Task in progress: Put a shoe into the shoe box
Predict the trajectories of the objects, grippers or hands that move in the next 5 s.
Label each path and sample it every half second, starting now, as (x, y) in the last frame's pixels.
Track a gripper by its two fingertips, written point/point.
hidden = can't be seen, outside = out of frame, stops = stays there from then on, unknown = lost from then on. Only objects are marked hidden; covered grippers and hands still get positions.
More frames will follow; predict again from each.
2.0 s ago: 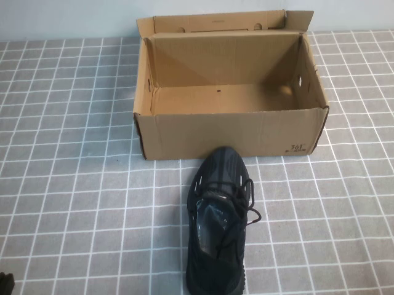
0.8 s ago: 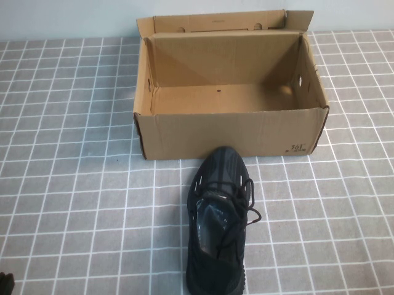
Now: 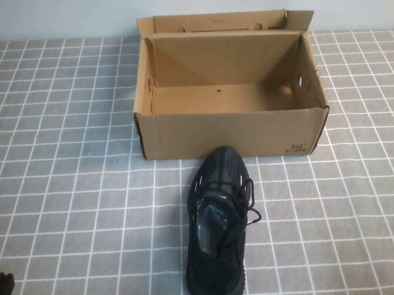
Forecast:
black sneaker: (217, 222) (217, 222) (217, 222) (217, 222) (217, 222) (217, 222) (216, 210) (211, 179) (209, 156) (213, 156) (204, 132)
robot's left gripper: (3, 283)/(3, 283) (3, 283)/(3, 283) (3, 283)/(3, 283) (3, 283)/(3, 283) (3, 283)/(3, 283) (3, 283)/(3, 283) (3, 283)/(3, 283) (3, 283)/(3, 283) (3, 283)/(3, 283) outside outside
robot's right gripper: outside outside (340, 181)/(340, 181) (224, 212)/(229, 201) (217, 211)/(224, 188) (214, 202)/(221, 182) (217, 203)/(218, 201) (219, 150)/(219, 149) (209, 100)/(210, 99) (217, 98)/(218, 97) (215, 76)/(215, 75)

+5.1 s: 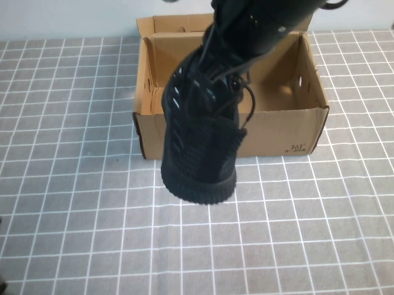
black sneaker: (202, 126) (192, 112) (214, 100) (217, 100) (218, 99) (218, 97) (218, 95) (225, 76) (236, 69) (239, 68) (241, 69)
robot's left gripper: outside (76, 141)/(76, 141) (175, 92)/(175, 92) (187, 75)/(228, 114) (191, 99)/(228, 128) (192, 85)/(233, 118) (183, 67)/(225, 104) (166, 70)/(208, 98) (176, 90)/(208, 114) (181, 93)/(204, 112) (181, 93)/(203, 112)
robot's right gripper: (208, 68)/(209, 68) (201, 60)/(202, 59) (228, 49)/(228, 49) (226, 50)/(227, 49) (226, 50)/(226, 49) (228, 49)/(228, 49) (227, 43)/(227, 43) (223, 37)/(224, 37) (223, 42)/(224, 41) (221, 46)/(222, 46) (217, 51)/(218, 51)

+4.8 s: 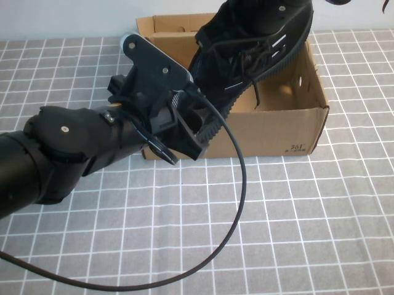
black sneaker: (240, 69) (243, 68) (247, 66) (250, 64) (253, 60) (257, 50) (262, 41) (256, 18) (237, 31) (229, 45) (230, 58)
robot's left gripper: (181, 93)/(203, 112) (182, 96)/(203, 113) (196, 101)/(203, 107) (200, 102)/(202, 103) (206, 86)/(208, 88) (201, 76)/(202, 77) (198, 57)/(199, 58) (200, 23)/(201, 25) (183, 22)/(184, 23) (187, 31)/(188, 33) (191, 52)/(192, 53)
robot's right gripper: (221, 49)/(221, 49) (218, 51)/(218, 51) (216, 52)/(217, 52) (216, 49)/(217, 49) (220, 38)/(221, 38) (218, 39)/(233, 31) outside outside outside outside outside

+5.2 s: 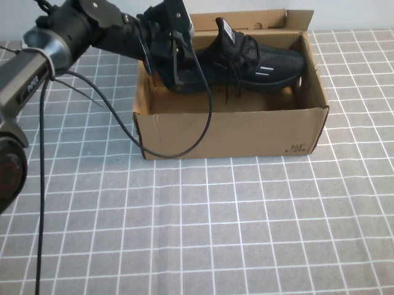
black sneaker: (230, 64) (231, 74) (231, 80) (229, 83) (222, 84) (218, 88) stops
robot's left gripper: (196, 57)/(196, 58) (194, 66)/(195, 67) (194, 70)/(194, 71) (196, 74)/(196, 75) (187, 65)/(189, 69) (185, 32)/(196, 48) outside outside outside outside (23, 254)/(23, 254)

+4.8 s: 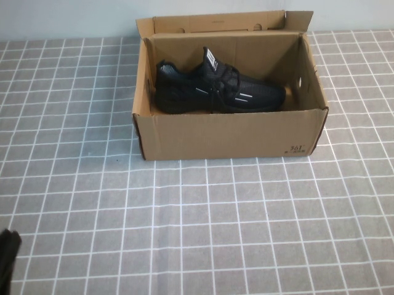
robot's left gripper: (9, 236)/(9, 236) (38, 268)/(38, 268) (39, 269)/(39, 269) (39, 269)/(39, 269) (39, 269)/(39, 269) (39, 269)/(39, 269) (26, 260)/(26, 260) outside (2, 282)/(2, 282) stops

